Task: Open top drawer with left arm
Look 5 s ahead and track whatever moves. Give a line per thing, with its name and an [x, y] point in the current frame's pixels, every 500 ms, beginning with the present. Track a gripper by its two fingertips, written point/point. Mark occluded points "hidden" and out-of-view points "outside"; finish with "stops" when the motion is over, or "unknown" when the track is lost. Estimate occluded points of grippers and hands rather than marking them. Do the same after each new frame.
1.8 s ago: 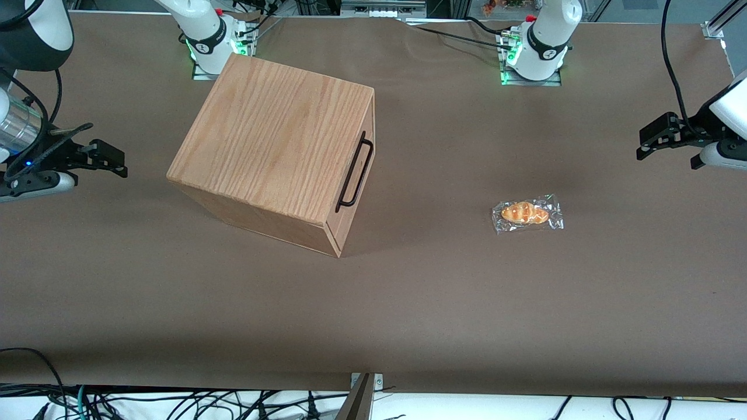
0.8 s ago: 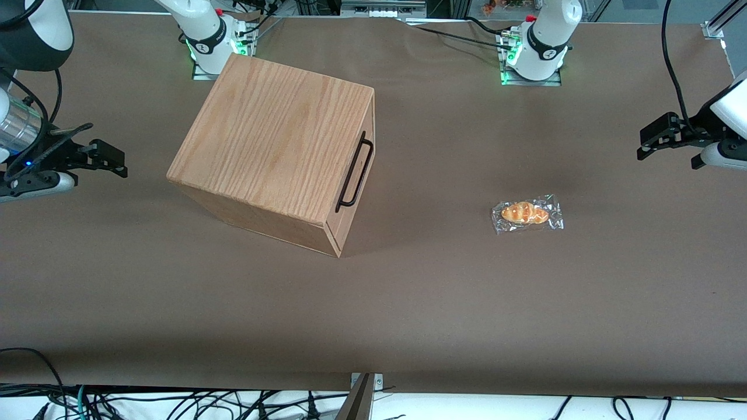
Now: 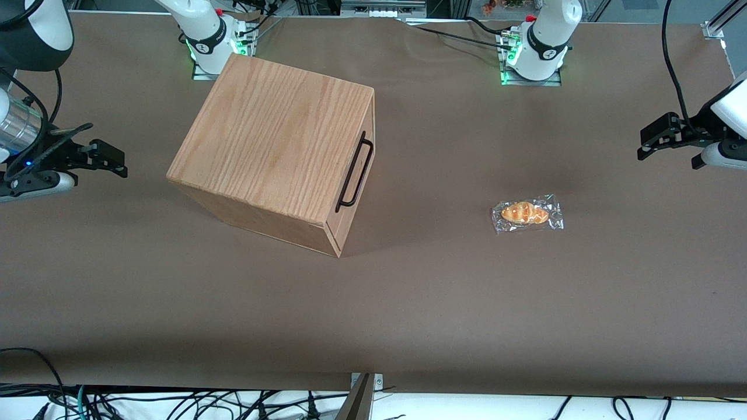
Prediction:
gripper: [641, 155]/[692, 163] [641, 155]/[692, 163] [641, 155]/[692, 163] [640, 156]/[691, 163] [628, 160]/[678, 168] [554, 180]/[593, 193] [473, 192]/[506, 210] [409, 181]/[439, 201] [365, 178]/[396, 195] [356, 174]/[387, 191] [357, 177]/[387, 193]

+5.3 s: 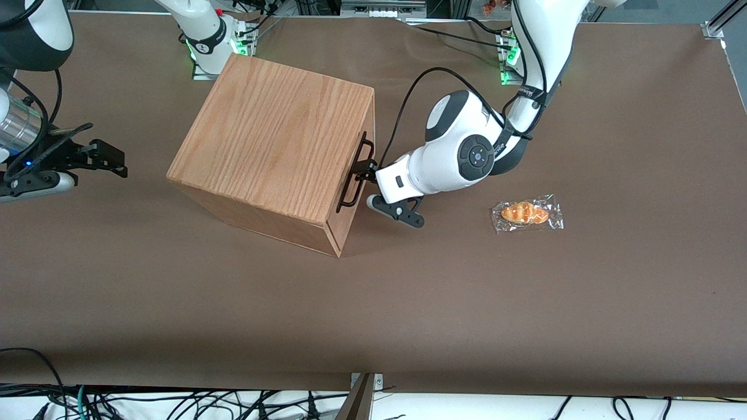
wooden top drawer with black handle: [288, 154] [302, 158] [320, 163] [330, 165] [335, 167] stops
gripper: [358, 178]/[388, 193] [369, 189]/[399, 203] [385, 203]/[415, 215] [396, 212]/[427, 222] [398, 213]/[428, 223] [400, 215]/[431, 224] [403, 215]/[434, 225] [418, 218]/[449, 226] [455, 224]/[485, 229] [498, 228]/[530, 231] [566, 218]/[602, 226]

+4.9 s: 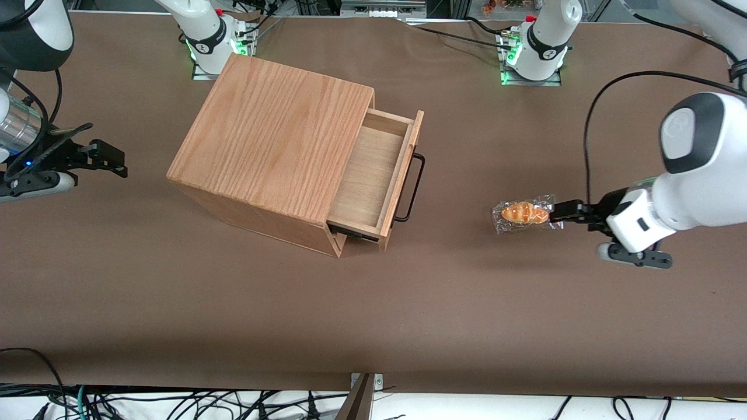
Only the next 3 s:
gripper: [551, 219]/[587, 226] [633, 207]/[675, 216] [651, 164]/[701, 176] [638, 145]/[688, 152] [633, 151]/[682, 155] [636, 154]/[684, 156] [633, 158]/[681, 161]

